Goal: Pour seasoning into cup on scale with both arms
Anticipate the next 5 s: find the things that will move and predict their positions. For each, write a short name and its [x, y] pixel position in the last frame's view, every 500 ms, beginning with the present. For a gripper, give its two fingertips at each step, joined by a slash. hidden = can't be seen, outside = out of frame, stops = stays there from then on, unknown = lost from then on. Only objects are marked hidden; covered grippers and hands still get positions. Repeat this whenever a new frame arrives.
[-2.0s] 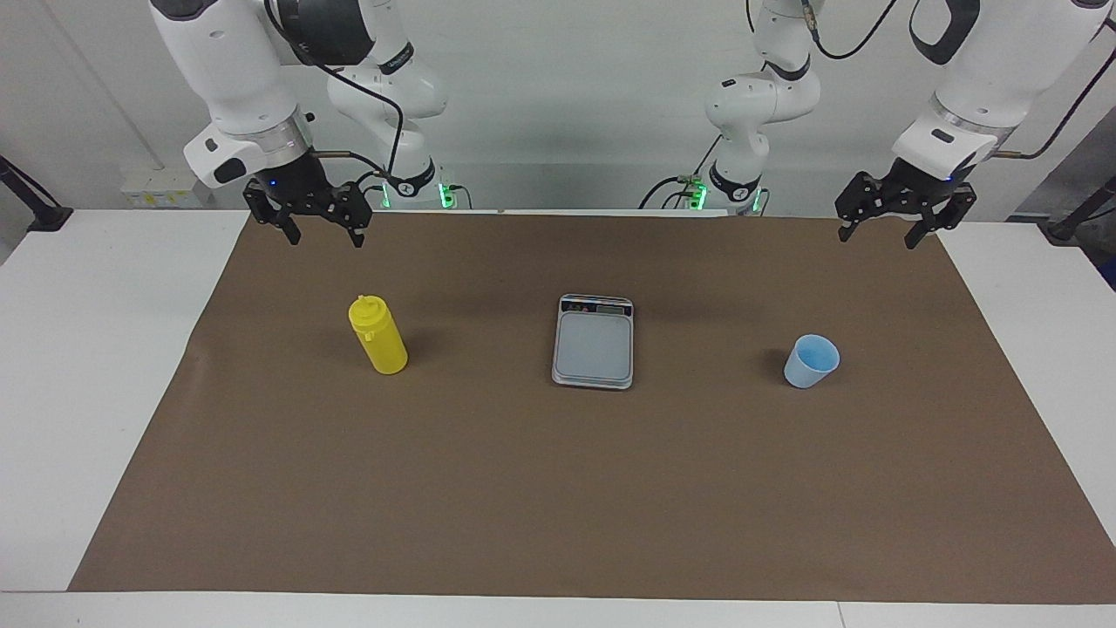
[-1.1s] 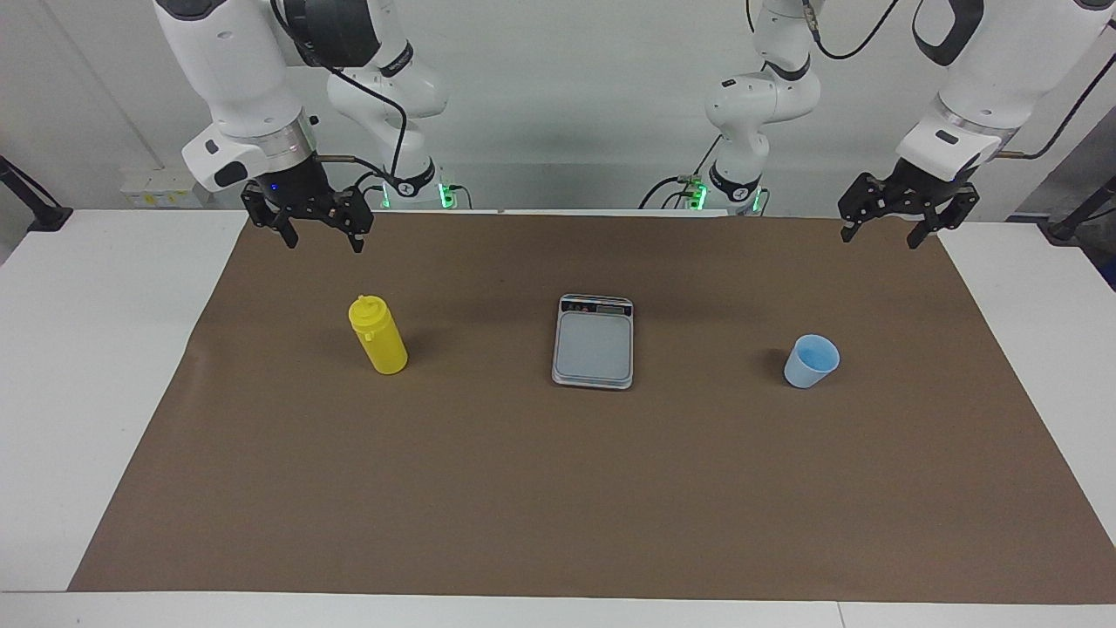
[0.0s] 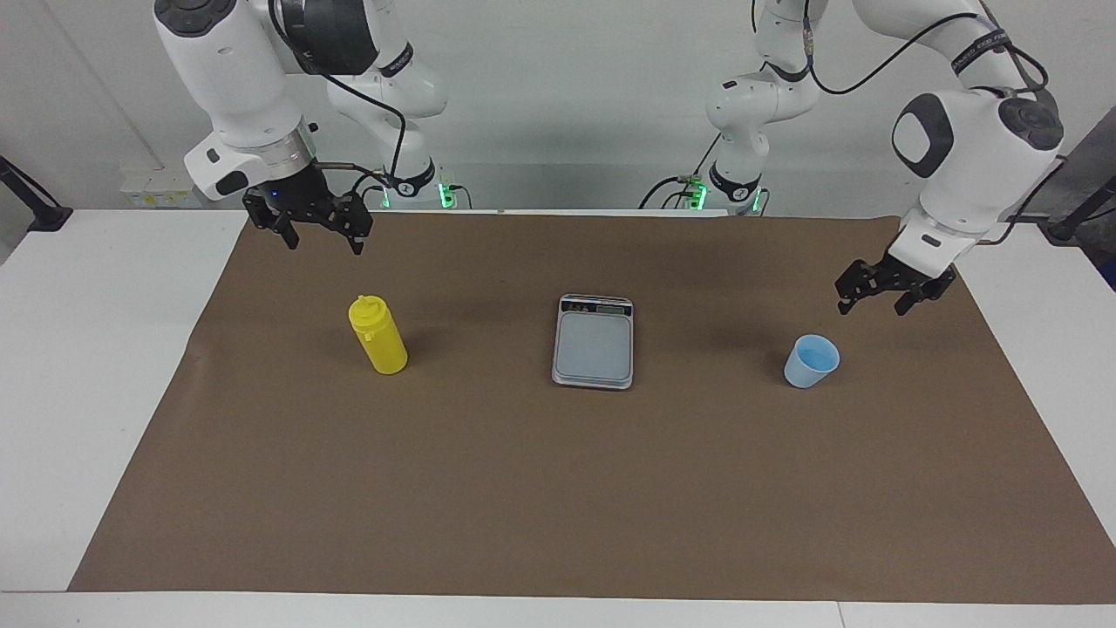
blue plastic cup: [811, 361] [811, 361] [811, 361] [812, 360] [813, 349] [753, 333] [623, 306] [599, 326] stops
robot's left gripper: [844, 322]/[895, 320] [823, 343]/[868, 337] [814, 357]/[845, 351] [828, 358]/[829, 358] [834, 346]/[836, 346] [725, 320]/[727, 320] [623, 310]/[624, 310] [616, 330]/[617, 330] [616, 332]/[618, 332] [610, 334]/[627, 333] [639, 319]/[691, 313]

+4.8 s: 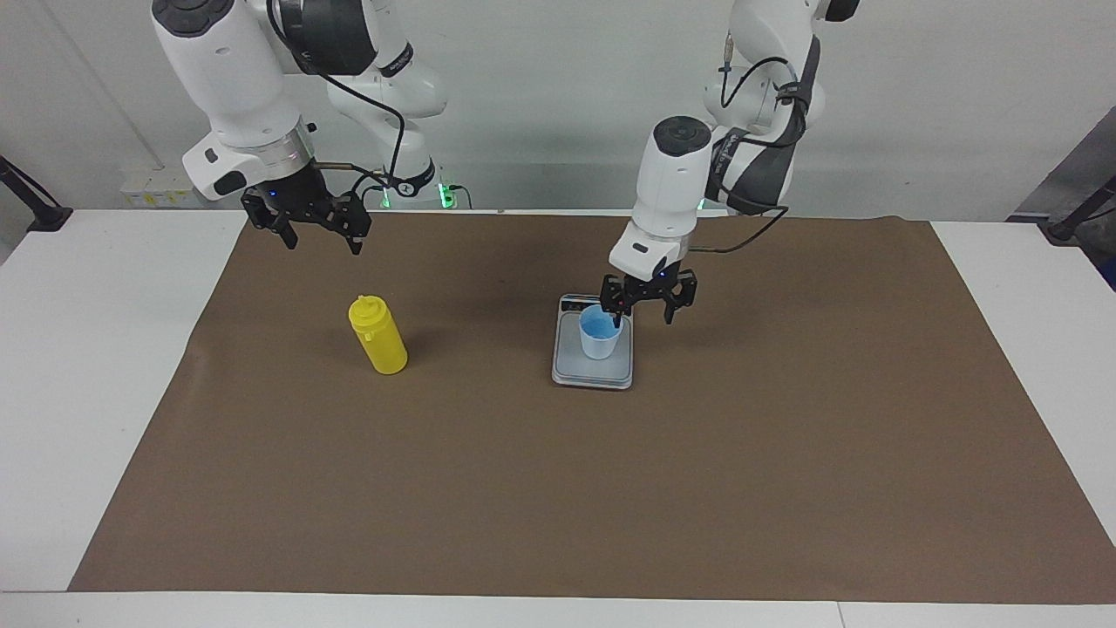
yellow squeeze bottle: [378, 335] [378, 335] [378, 335] [378, 335] [378, 335] [378, 335] [378, 335] [378, 335] [386, 332] [416, 337] [511, 336]
robot's left gripper: [617, 329]/[661, 324] [698, 300]/[754, 295] [794, 268]/[856, 269] [827, 245]/[891, 248] [835, 247]/[898, 250] stops
robot's right gripper: [295, 244]/[355, 249] [295, 244]/[355, 249] [276, 246]/[335, 253] [290, 248]/[324, 273] [287, 272]/[294, 311] [316, 302]/[320, 342] [348, 314]/[348, 354] [375, 317]/[375, 357] [411, 326]/[413, 353] [477, 325]/[478, 353] [507, 335]/[512, 356]

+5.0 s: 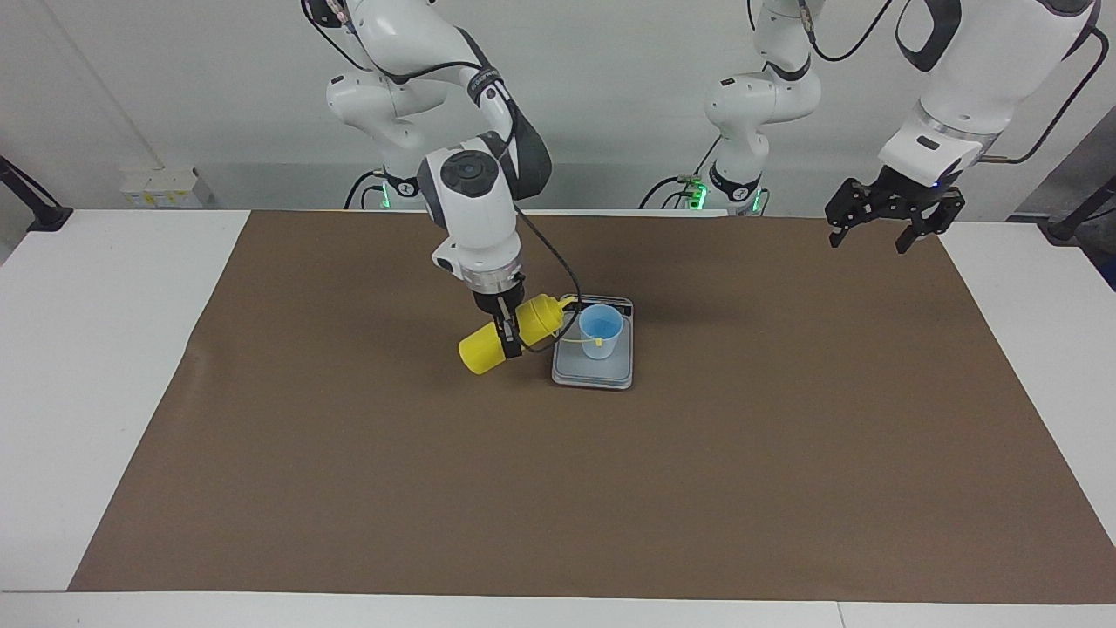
yellow squeeze bottle: [511, 335] [512, 346] [518, 353] [536, 354] [553, 353] [559, 351] [555, 336] [545, 327] [519, 325] [451, 320] [402, 313]
robot's right gripper: [508, 334]/[512, 355] [497, 352]/[509, 370] [503, 364]/[520, 377] [531, 357]/[554, 366] [543, 366]/[569, 373] [547, 363]/[573, 371] [551, 344]/[571, 353] [546, 334]/[550, 349] [510, 327]/[508, 349] [457, 319]/[456, 342] [416, 312]/[416, 332]

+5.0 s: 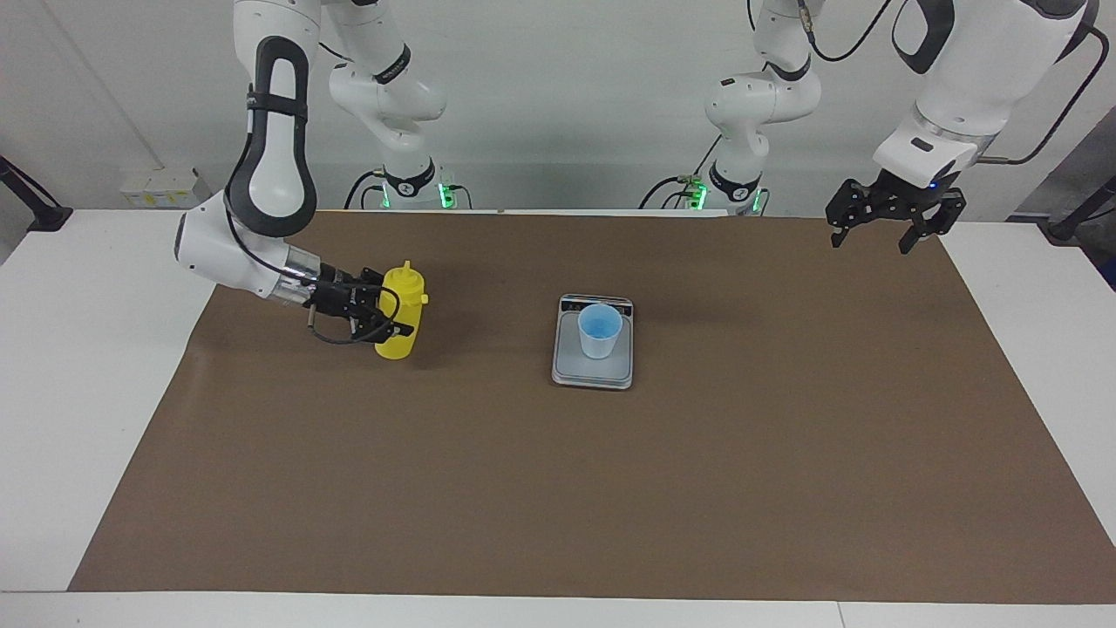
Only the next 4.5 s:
yellow squeeze bottle: [399, 312] [380, 316] [368, 327] stops
robot's right gripper: [414, 312]/[414, 332] [395, 314]/[394, 332] [359, 306]/[363, 338] [313, 288]/[328, 313] [312, 273]/[347, 291] [324, 254]/[375, 266] [309, 240]/[365, 253] [296, 242]/[355, 251] stops

